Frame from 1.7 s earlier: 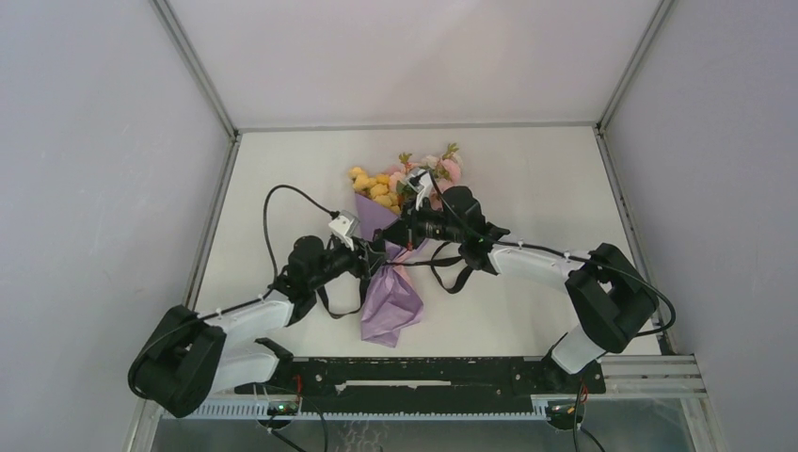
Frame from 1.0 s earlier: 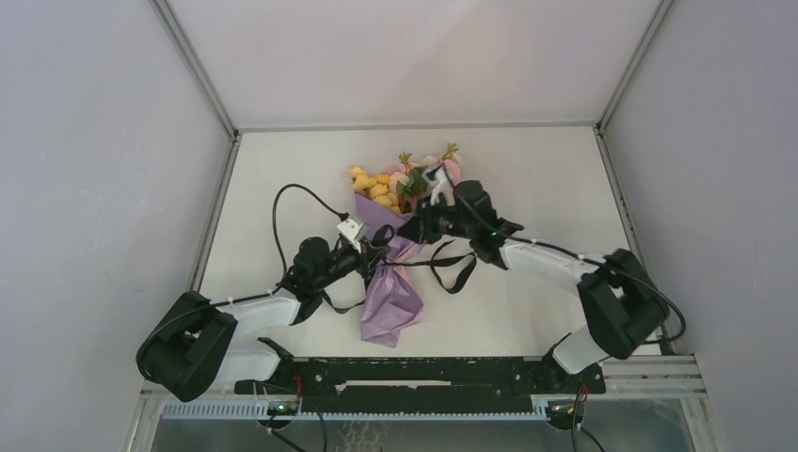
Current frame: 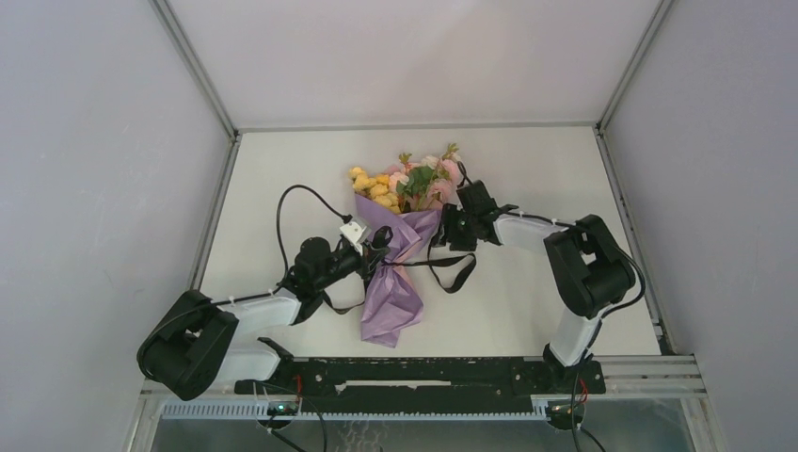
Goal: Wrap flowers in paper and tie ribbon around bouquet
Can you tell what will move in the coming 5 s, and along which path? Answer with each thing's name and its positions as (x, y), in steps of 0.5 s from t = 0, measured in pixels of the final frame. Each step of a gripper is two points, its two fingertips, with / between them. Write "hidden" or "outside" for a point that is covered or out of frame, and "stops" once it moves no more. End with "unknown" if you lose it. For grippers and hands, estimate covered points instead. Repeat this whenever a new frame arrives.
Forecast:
black ribbon: (416, 266) (416, 265) (416, 265) (417, 265) (418, 264) (385, 256) (370, 261) (369, 268) stops
robot's left gripper: (390, 248)/(390, 248) (389, 248)/(389, 248) (389, 248)/(389, 248) (390, 248)/(390, 248) (393, 256)/(393, 256) (396, 265)/(396, 265) (395, 267)/(395, 267) (394, 266)/(394, 266) (394, 266)/(394, 266) (373, 235)/(371, 268) (353, 268)/(346, 280)
robot's right gripper: (434, 245)/(450, 248) (428, 243)/(442, 245) (424, 234)/(438, 237) (430, 250)/(430, 250) (433, 176)/(433, 176) (335, 161)/(335, 161) (338, 197)/(346, 187) (387, 268)/(400, 252) (391, 263)/(391, 263) (396, 260)/(396, 260) (399, 260)/(399, 260)

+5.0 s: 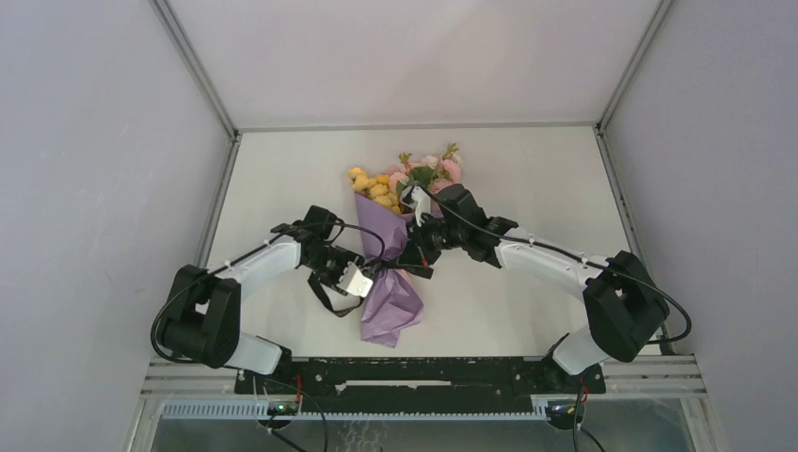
black ribbon: (372, 273) (376, 274) (381, 275) (399, 287) (410, 290) (407, 283) stops
robot's left gripper: (354, 267)/(346, 283) (345, 274)/(345, 274) (387, 306)/(387, 306) (466, 308)/(466, 308) (455, 291)/(447, 319) (408, 265)/(408, 277) (363, 254)/(371, 259) (347, 245)/(360, 248) (371, 267)/(377, 282) (388, 290)/(379, 318) (386, 290)/(386, 290)
robot's right gripper: (399, 260)/(399, 260) (400, 255)/(400, 255) (405, 241)/(405, 241) (412, 237)/(412, 237) (419, 238)/(419, 238) (418, 242)/(418, 242) (390, 258)/(390, 258) (358, 283)/(367, 270) (384, 252)/(390, 242) (394, 271)/(402, 261) (398, 262)/(399, 261)

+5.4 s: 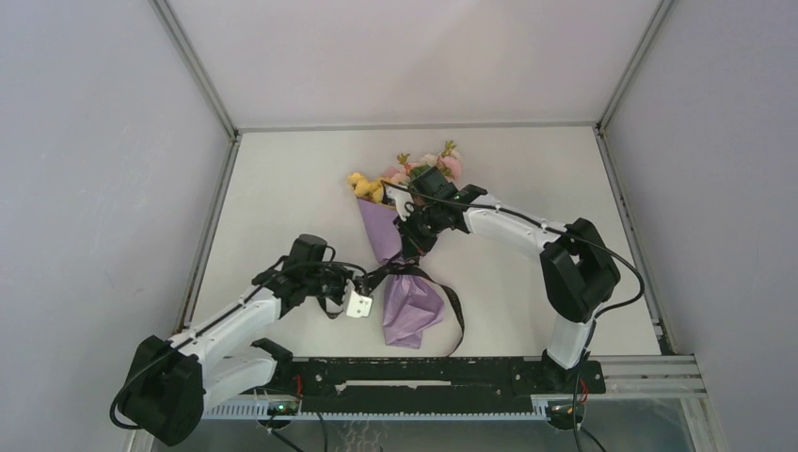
robot's left gripper: (365, 281)/(365, 281) (359, 267)/(359, 267) stops
robot's right gripper: (404, 256)/(404, 256) (405, 260)/(405, 260) (396, 249)/(402, 241) (405, 245)/(405, 245) (398, 263)/(400, 261) (398, 275)/(402, 269) (401, 268)/(401, 268) (401, 256)/(401, 256) (402, 254)/(403, 253) (397, 271)/(400, 266) (402, 262)/(402, 262)

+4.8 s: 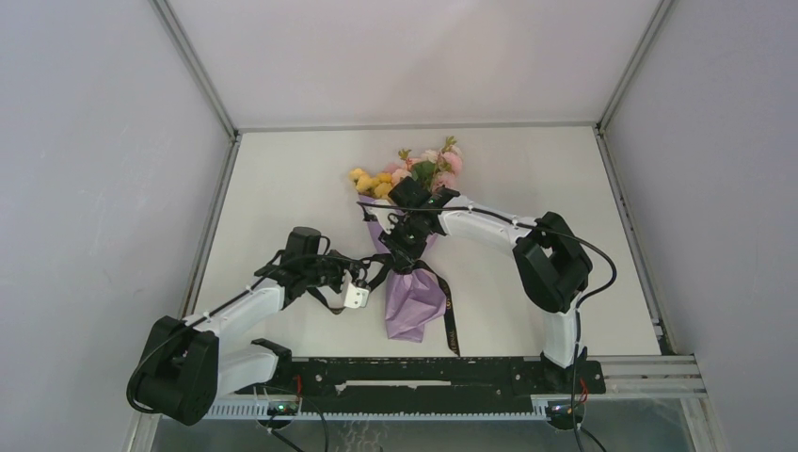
robot's left gripper: (363, 264)/(363, 264) (363, 264)/(363, 264) (363, 264)/(363, 264) (363, 264)/(363, 264) (371, 261)/(367, 280) (389, 253)/(386, 276) (399, 253)/(396, 273) (396, 256)/(396, 256) (396, 255)/(396, 256) (393, 257)/(392, 262) (390, 262)/(390, 262)
robot's right gripper: (400, 267)/(402, 263) (402, 262)/(402, 262) (403, 250)/(403, 250) (410, 242)/(410, 242) (404, 236)/(404, 236) (404, 240)/(404, 240) (404, 258)/(405, 258) (401, 261)/(401, 260) (397, 264)/(400, 261) stops

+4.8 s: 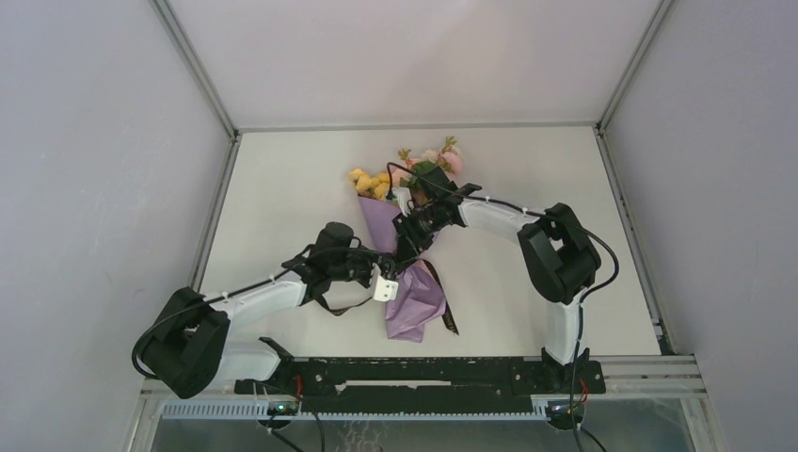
robot's left gripper: (391, 261)/(391, 261) (388, 267)/(388, 267) (387, 273)/(387, 273) (386, 269)/(381, 282) (385, 289)/(384, 292) (388, 275)/(387, 277) (389, 268)/(388, 269) (386, 266)/(385, 269) (380, 269)/(378, 274) (390, 250)/(387, 264) (389, 263)/(389, 263)

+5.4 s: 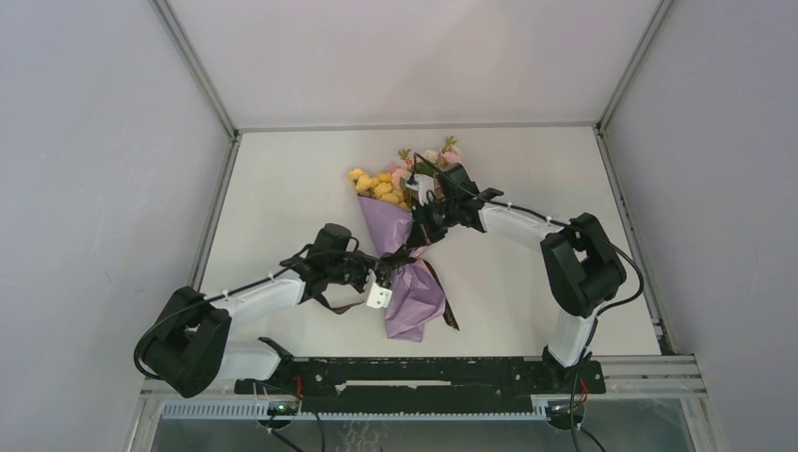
flower bouquet in purple paper: (409, 230) (409, 230) (409, 230) (408, 230) (405, 229) (402, 227) (394, 225) (394, 225) (397, 220) stops
black ribbon: (394, 268) (391, 268) (389, 268) (388, 267) (387, 265) (383, 262) (371, 262) stops
robot's left gripper: (387, 267)/(387, 268) (369, 248)/(377, 269) (364, 279)/(377, 285) (365, 271)/(365, 271) (347, 269)/(347, 269) (340, 252)/(340, 252) (330, 255)/(330, 255) (332, 255)/(332, 255) (336, 218)/(336, 218) (342, 217)/(342, 217) (345, 216)/(345, 217)
robot's right gripper: (407, 246)/(407, 246) (407, 239)/(407, 239) (407, 240)/(407, 240) (419, 237)/(419, 237) (451, 257)/(451, 257) (457, 260)/(457, 260) (457, 260)/(460, 261) (414, 267)/(424, 266) (430, 278)/(430, 278) (442, 284)/(442, 284) (445, 284)/(445, 284)

